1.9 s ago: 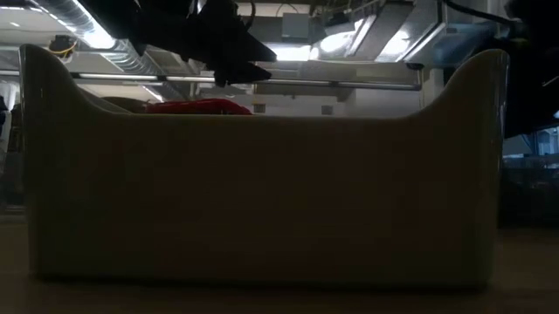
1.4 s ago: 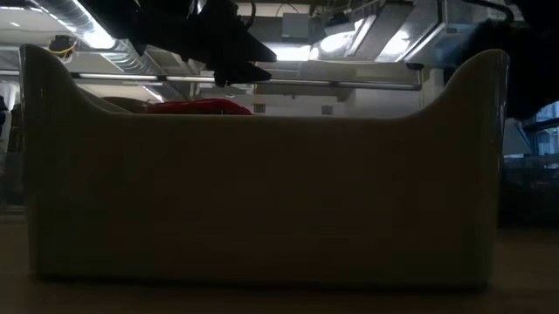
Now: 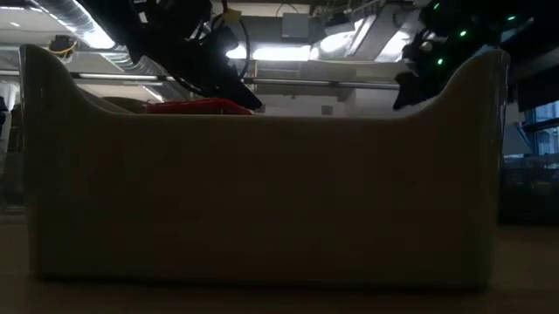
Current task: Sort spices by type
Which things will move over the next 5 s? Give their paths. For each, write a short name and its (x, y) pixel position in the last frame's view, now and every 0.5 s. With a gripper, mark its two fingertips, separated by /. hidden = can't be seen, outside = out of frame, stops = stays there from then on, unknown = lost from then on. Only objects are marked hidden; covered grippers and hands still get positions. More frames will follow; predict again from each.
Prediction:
red-lidded spice tin: hidden hidden hidden hidden hidden hidden hidden hidden (338, 86) (307, 31) (329, 80)
robot's left gripper: (256, 108)/(260, 106) (256, 108)/(260, 107) (254, 112)/(257, 111) (254, 112)/(257, 111) (253, 113)/(256, 112) (253, 113)/(256, 112) (253, 113)/(257, 111) (256, 110)/(258, 105) (243, 98)/(240, 88) (206, 96)/(197, 84) (203, 98)/(193, 84)
robot's right gripper: (394, 107)/(410, 103) (400, 148)/(418, 144) (401, 158)/(418, 153) (418, 170)/(421, 160) (417, 184)/(416, 172) (420, 188)/(419, 180) (400, 170)/(400, 163) (364, 129)/(363, 125) (338, 92)/(337, 95) (309, 18)/(305, 40) (339, 36)/(326, 70)

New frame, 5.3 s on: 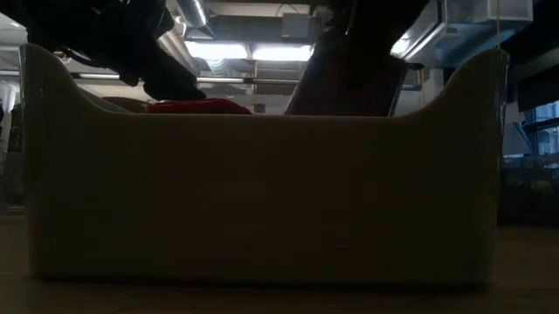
white plastic bin: (264, 188) (269, 187) (275, 186) (279, 186) stops
red-lidded spice tin: (199, 166) (205, 166) (210, 166) (215, 166) stops
red-lidded spice tin: (342, 109) (339, 133) (336, 157) (334, 176) stops
robot's left gripper: (203, 98)/(193, 83) (203, 98)/(194, 83) (203, 98)/(193, 83) (203, 98)/(193, 83) (206, 103)/(201, 91) (200, 107)/(211, 105) (152, 129)/(172, 133) (135, 158)/(155, 166) (136, 165)/(152, 173) (151, 163)/(167, 168) (163, 147)/(176, 150)
robot's right gripper: (347, 86)/(334, 111) (339, 147)/(330, 159) (338, 140)/(326, 154) (332, 37)/(320, 65) (311, 91)/(301, 100) (306, 131)/(299, 139) (279, 124)/(274, 127) (280, 123)/(272, 124) (282, 126)/(273, 125) stops

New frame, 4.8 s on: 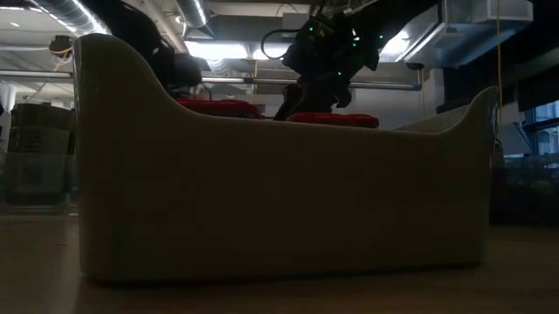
robot's left gripper: (160, 158)/(175, 161) (165, 144)/(175, 149) (160, 148)/(171, 151) (159, 153)/(165, 157) (156, 164)/(160, 170) (156, 166)/(160, 172) (159, 163)/(163, 167) (159, 161)/(162, 166) (162, 157)/(167, 162) (157, 172)/(161, 175) (158, 179)/(161, 181)

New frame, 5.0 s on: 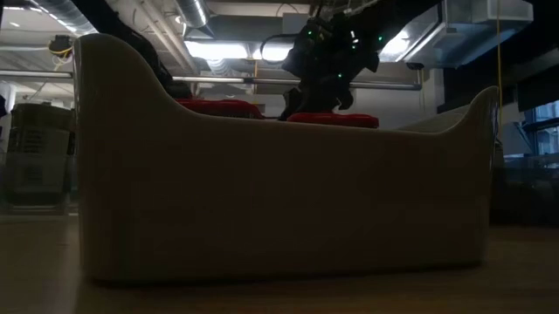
red-lidded spice tin: (334, 176) (334, 176) (334, 176) (334, 176) (334, 176) hidden hidden (349, 178) hidden hidden hidden
red-lidded patterned spice tin: hidden hidden hidden hidden (300, 14) (317, 50) (335, 85) (335, 146) (329, 169) stops
robot's left gripper: (158, 179)/(161, 181) (175, 147)/(177, 148) (205, 90)/(206, 82) (240, 27)/(239, 8) outside (326, 41)/(336, 5) (315, 115)/(327, 100) (327, 115)/(346, 93) (324, 35)/outside (277, 13)/outside (237, 55)/(237, 42)
robot's right gripper: (283, 130)/(273, 130) (330, 91)/(318, 99) (358, 97)/(351, 108) (375, 100)/(370, 113) (371, 100)/(368, 113) (373, 102)/(373, 116) (374, 99)/(372, 113) (372, 99)/(371, 113) (372, 99)/(370, 113) (363, 97)/(361, 108) (357, 94)/(354, 104)

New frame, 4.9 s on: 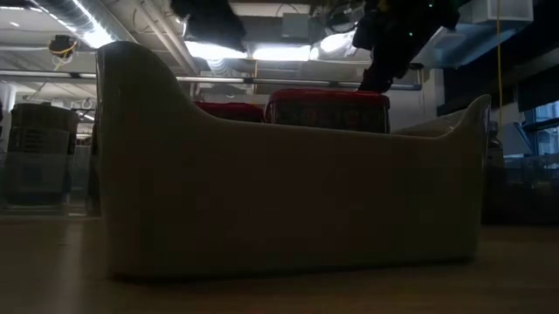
robot's left gripper: (246, 47)/(245, 33) (208, 78)/(207, 70) (186, 92)/(185, 87) (171, 96)/(171, 95) (158, 108)/(158, 108) stops
robot's right gripper: (356, 95)/(353, 104) (367, 86)/(366, 93) (400, 83)/(400, 84) (419, 87)/(419, 87) (424, 97)/(424, 97) (451, 95)/(450, 95) (460, 93)/(460, 93) (474, 82)/(473, 83) (466, 86)/(466, 86) stops

